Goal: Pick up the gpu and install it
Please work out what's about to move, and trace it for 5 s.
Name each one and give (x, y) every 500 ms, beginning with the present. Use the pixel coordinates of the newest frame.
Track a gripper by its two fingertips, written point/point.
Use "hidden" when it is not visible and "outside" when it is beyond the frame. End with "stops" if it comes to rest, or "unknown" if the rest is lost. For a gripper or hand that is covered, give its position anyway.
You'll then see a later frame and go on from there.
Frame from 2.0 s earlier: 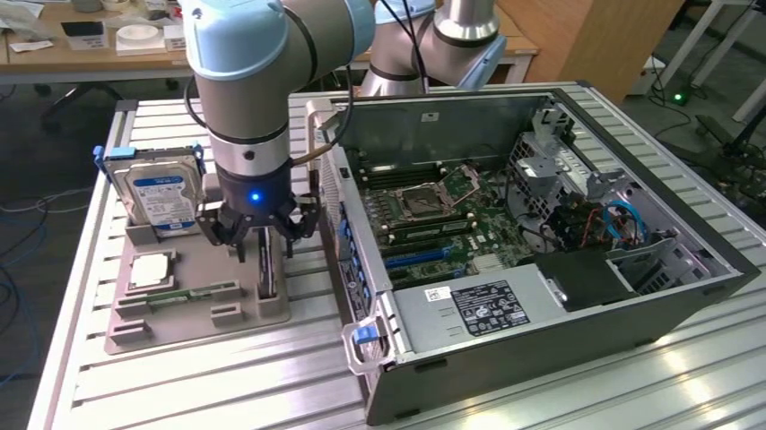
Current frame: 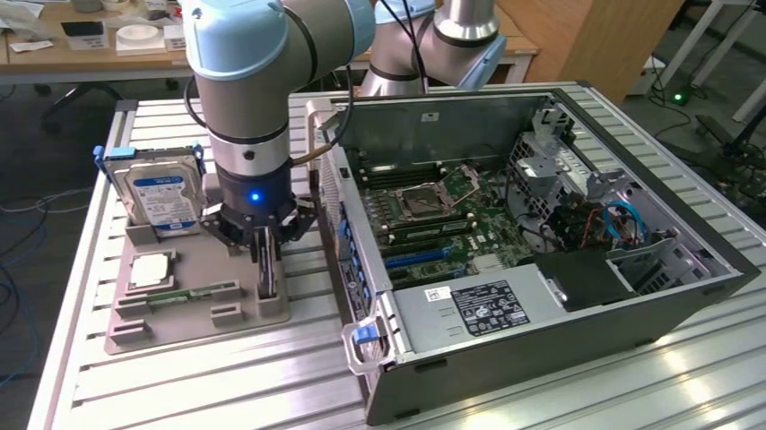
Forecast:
graphics card: (266, 254) (266, 254) (266, 254) (266, 254) (266, 254) (266, 254) (265, 249) (263, 242) (261, 231) (259, 218) (257, 205)
gripper: (278, 256)/(256, 258) (277, 256)/(256, 258) (274, 257)/(259, 258) (274, 257)/(259, 258) (274, 257)/(259, 258) (274, 257)/(260, 258) (273, 253)/(259, 254) (272, 244)/(257, 245) (271, 235)/(255, 236) (269, 224)/(253, 225) (267, 212)/(251, 213)

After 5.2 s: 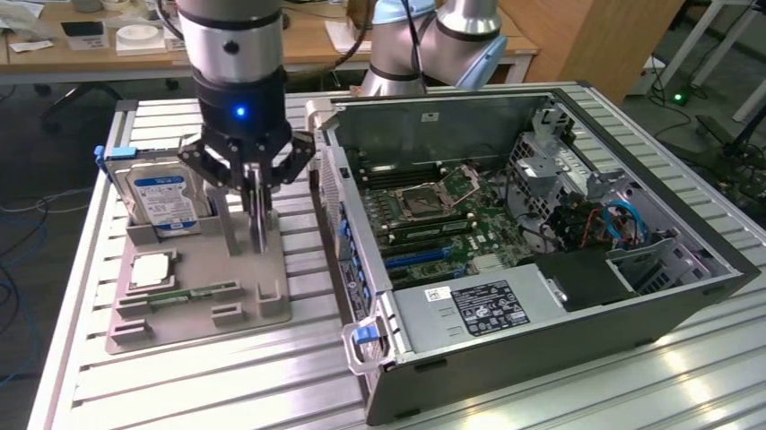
graphics card: (256, 199) (254, 185) (251, 170) (249, 154) (246, 137) (244, 122) (241, 114) (247, 110) (259, 109) (270, 109) (282, 108)
gripper: (266, 206)/(250, 207) (264, 193)/(247, 193) (262, 180)/(245, 181) (260, 165)/(242, 165) (258, 150)/(239, 151) (256, 135)/(236, 135) (254, 125)/(234, 125) (259, 125)/(239, 125) (273, 124)/(253, 124) (280, 123)/(260, 124) (287, 123)/(268, 124)

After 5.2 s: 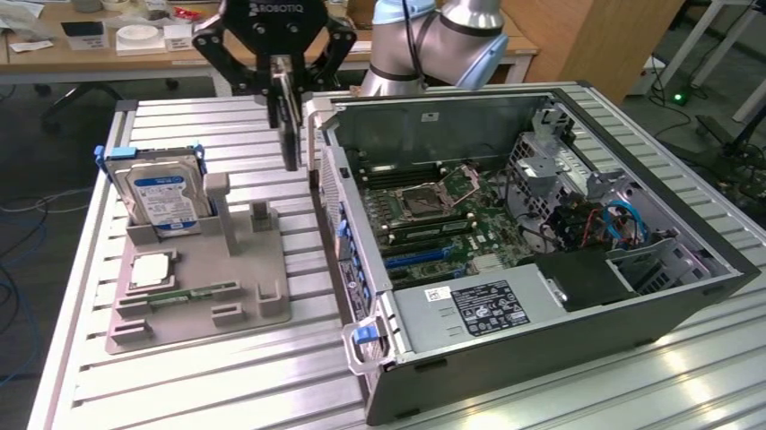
graphics card: (286, 107) (313, 107) (340, 106) (367, 105) (393, 104) (415, 103) (425, 102) (434, 102) (443, 102) (452, 101) (462, 101)
gripper: (295, 122)/(276, 124) (317, 121)/(299, 122) (339, 120)/(321, 121) (372, 118)/(355, 119) (390, 117)/(373, 118) (413, 115)/(397, 117) (422, 115)/(407, 116) (428, 115)/(412, 116) (437, 115)/(422, 116) (447, 115)/(432, 116) (458, 115)/(443, 115)

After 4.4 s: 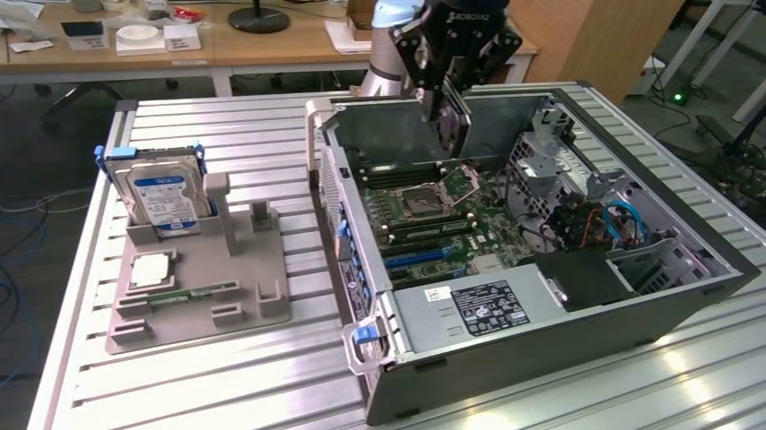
graphics card: (450, 102) (460, 101) (470, 101) (479, 101) (489, 100) (496, 100) stops
gripper: (445, 115)/(430, 116) (455, 115)/(440, 116) (466, 114)/(451, 115) (476, 114)/(461, 115) (485, 114)/(470, 115) (494, 114)/(480, 114) stops

